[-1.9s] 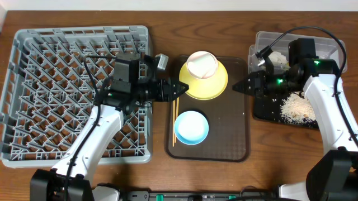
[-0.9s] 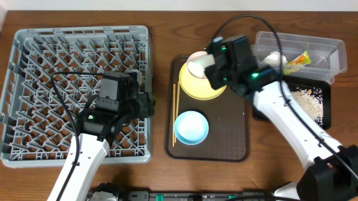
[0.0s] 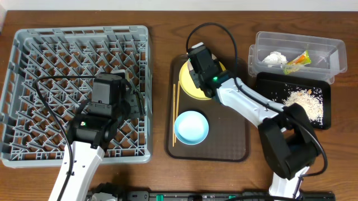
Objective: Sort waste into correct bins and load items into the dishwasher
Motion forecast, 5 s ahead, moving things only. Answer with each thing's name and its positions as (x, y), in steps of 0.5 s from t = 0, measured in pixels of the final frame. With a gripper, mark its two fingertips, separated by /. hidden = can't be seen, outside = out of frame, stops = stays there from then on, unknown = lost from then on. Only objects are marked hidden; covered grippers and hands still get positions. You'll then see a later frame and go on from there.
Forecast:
white cup: hidden hidden hidden (217, 57) (213, 62) (209, 65) (201, 72) (194, 77) (194, 78) (193, 77) (189, 71)
robot's left gripper: (123, 100)/(142, 98) (123, 100)/(142, 98) (121, 100)/(143, 98) (148, 74)/(169, 77) (185, 55)/(191, 67) (193, 67)/(194, 74) (194, 70)/(194, 78) stops
robot's right gripper: (203, 68)/(207, 67) (211, 66)/(211, 66) (228, 52)/(228, 52) (226, 60)/(226, 60) (223, 64)/(223, 64) (216, 69)/(216, 69) (209, 73)/(209, 73) (203, 78)/(203, 78) (203, 80)/(203, 80) (203, 80)/(202, 80) (208, 77)/(206, 78)

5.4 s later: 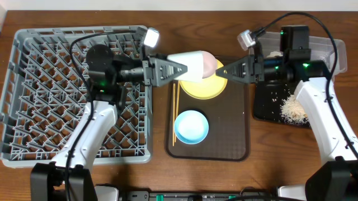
white cup: (185, 66) (156, 49) (118, 36) (92, 46) (82, 77) (85, 107) (91, 107) (94, 109) (96, 109) (100, 113) hidden
robot's left gripper: (184, 61)/(185, 66) (152, 48)/(158, 45) (110, 40)/(118, 34) (81, 45)/(91, 34) (75, 94)/(90, 81) (71, 113)/(88, 101) (80, 108)/(99, 98) (84, 109)/(102, 101) (85, 110)/(103, 102) (79, 108)/(102, 98) (87, 94)/(113, 84)
robot's right gripper: (220, 70)/(218, 72) (231, 62)/(230, 63) (230, 58)/(231, 59) (230, 57)/(232, 58) (231, 68)/(235, 70) (244, 87)/(252, 90) (247, 89)/(256, 91) (247, 90)/(256, 92) (247, 91)/(256, 94) (246, 92)/(257, 95) (251, 96)/(265, 98)

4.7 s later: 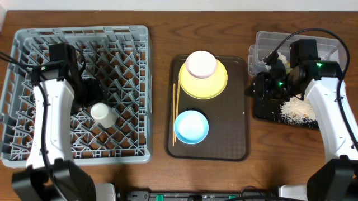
light blue bowl: (191, 127) (191, 127) (191, 127) (191, 127) (191, 127) hidden hidden (127, 49) (114, 46) (106, 52) (100, 58)
robot's left gripper: (77, 109)/(101, 97) (115, 88)/(143, 85) (178, 105)/(203, 115) (195, 125)/(213, 135) (203, 133)/(205, 134) (205, 130)/(205, 130) (173, 72)/(173, 72) (130, 42)/(130, 42) (116, 42)/(116, 42) (102, 48)/(102, 48) (103, 63)/(104, 58)
robot's right gripper: (246, 93)/(257, 95) (258, 97)/(274, 101) (261, 98)/(288, 103) (275, 101)/(303, 108) stops

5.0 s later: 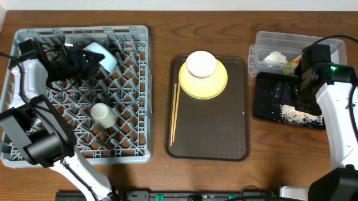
light blue bowl: (100, 58) (98, 66) (97, 71) stops
pink bowl: (201, 65) (201, 65) (201, 65) (201, 65) (201, 65) (201, 65) hidden hidden (141, 38) (127, 42) (119, 48)
robot's left gripper: (103, 62)/(104, 57) (95, 81)/(99, 71) (84, 67)/(96, 59) (151, 48)/(173, 54) (196, 63)/(215, 73) (199, 76)/(209, 82) (203, 77)/(204, 77) (199, 54)/(200, 55) (148, 35)/(149, 35) (128, 39)/(128, 39) (113, 40)/(114, 40)

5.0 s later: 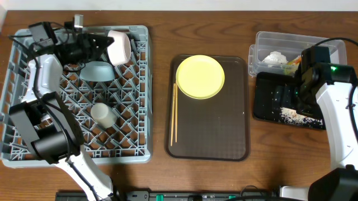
robot's left gripper: (112, 41)/(113, 40) (104, 48)/(106, 40) (95, 49)/(96, 39) (110, 49)/(117, 39) (119, 47)/(120, 45) (112, 60)/(121, 48) (97, 47)/(116, 38) (152, 57)/(177, 62) (199, 77)/(219, 89) (196, 92)/(216, 104) (166, 111)/(189, 109)

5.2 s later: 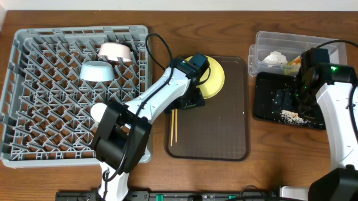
yellow plate: (200, 77) (200, 77) (200, 77) (200, 77) (200, 77) (200, 77) (200, 77) (205, 77) (209, 78) stops
wooden chopstick: (176, 112) (176, 112) (176, 112) (176, 112) (176, 112) (176, 112) (180, 112) (183, 111) (181, 108) (164, 92) (149, 78)
robot's left gripper: (171, 111)/(194, 106) (172, 115)/(194, 108) (173, 119)/(195, 113) (176, 117)/(198, 114) (175, 116)/(197, 115) (175, 116)/(197, 115) (178, 118)/(193, 117) (184, 118)/(187, 118) (183, 118)/(184, 118) (169, 97)/(170, 97) (143, 87)/(144, 87)

